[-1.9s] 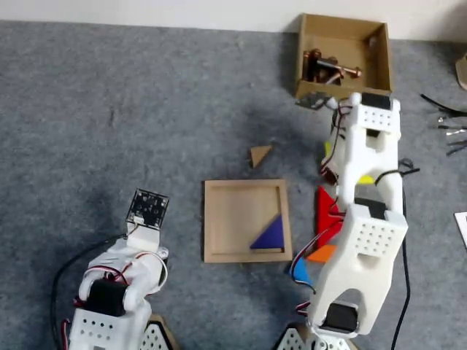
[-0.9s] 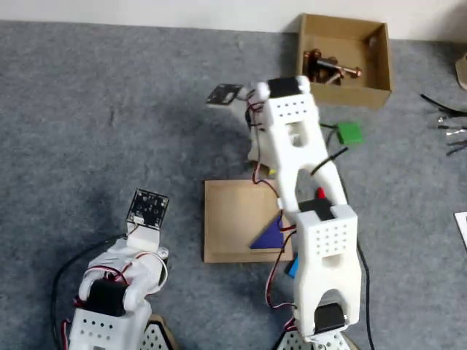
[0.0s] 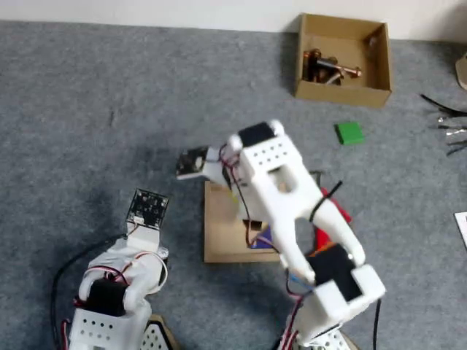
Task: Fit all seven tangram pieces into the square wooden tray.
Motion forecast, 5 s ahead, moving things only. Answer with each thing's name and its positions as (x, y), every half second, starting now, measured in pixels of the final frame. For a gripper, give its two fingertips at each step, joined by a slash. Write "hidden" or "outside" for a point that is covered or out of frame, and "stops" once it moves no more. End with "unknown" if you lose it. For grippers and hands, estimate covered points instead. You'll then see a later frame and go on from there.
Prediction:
right gripper: (250, 218)/(259, 190) (250, 224)/(256, 194) (250, 221)/(252, 191) (250, 219)/(252, 189) (247, 218)/(251, 188) (244, 216)/(251, 187) (242, 216)/(251, 185) (240, 212)/(253, 181) (236, 200)/(256, 174) (272, 182)/(299, 163) (311, 180)/(344, 171)

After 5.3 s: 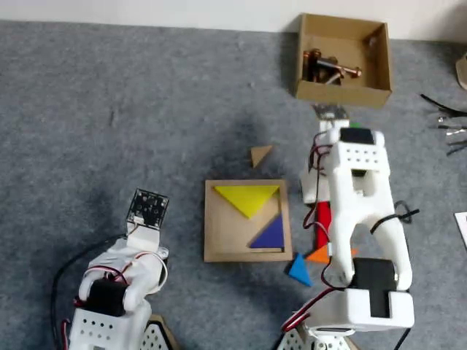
red triangle: (331, 219) (331, 219) (331, 219) (331, 219) (331, 219) (331, 219) (330, 219) (328, 217) (326, 214) (325, 209) (324, 209)
right gripper: (314, 198)/(349, 195) (319, 195)/(352, 196) (323, 199)/(356, 205) (321, 208)/(354, 215) (317, 213)/(351, 217) (315, 212)/(349, 214) (314, 212)/(347, 214) (314, 211)/(345, 213) (313, 210)/(343, 211) (313, 209)/(341, 209) (313, 210)/(340, 206)

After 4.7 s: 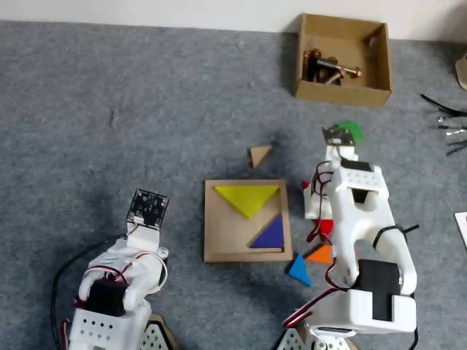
red triangle: (324, 209) (324, 209) (325, 205) (322, 207) (320, 208) (320, 208) (317, 209) (318, 209) (319, 209) (319, 213) (317, 223)
right gripper: (313, 209)/(340, 208) (312, 210)/(339, 204) (313, 207)/(339, 199) (308, 211)/(337, 202) (307, 212)/(336, 202) (306, 211)/(336, 202) (306, 211)/(335, 203) (306, 211)/(335, 202) (306, 210)/(336, 201) (306, 212)/(336, 203) (306, 217)/(336, 209)

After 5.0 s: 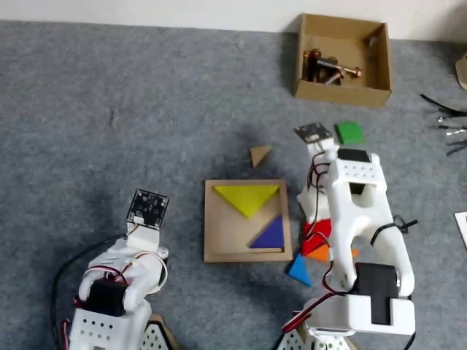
right gripper: (306, 217)/(336, 209) (302, 221)/(334, 217) (301, 220)/(333, 219) (303, 218)/(334, 218) (304, 223)/(334, 222) (304, 224)/(333, 224) (304, 223)/(333, 223) (304, 220)/(332, 219) (303, 219)/(331, 218) (301, 219)/(330, 215) (300, 219)/(329, 214)

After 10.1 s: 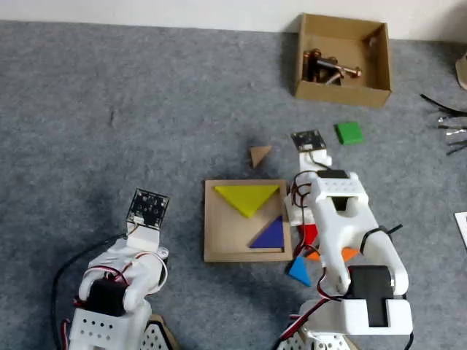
red triangle: (312, 217) (307, 212) (308, 205) (315, 197) (322, 189) (327, 178) (328, 173) (330, 167) (322, 173) (317, 188) (316, 192)
right gripper: (300, 217)/(325, 213) (299, 214)/(320, 210) (302, 210)/(319, 206) (308, 204)/(324, 201) (315, 198)/(329, 195) (320, 187)/(332, 185) (322, 181)/(333, 179) (323, 175)/(335, 173) (317, 167)/(328, 164) (314, 184)/(325, 180) (313, 188)/(325, 184)

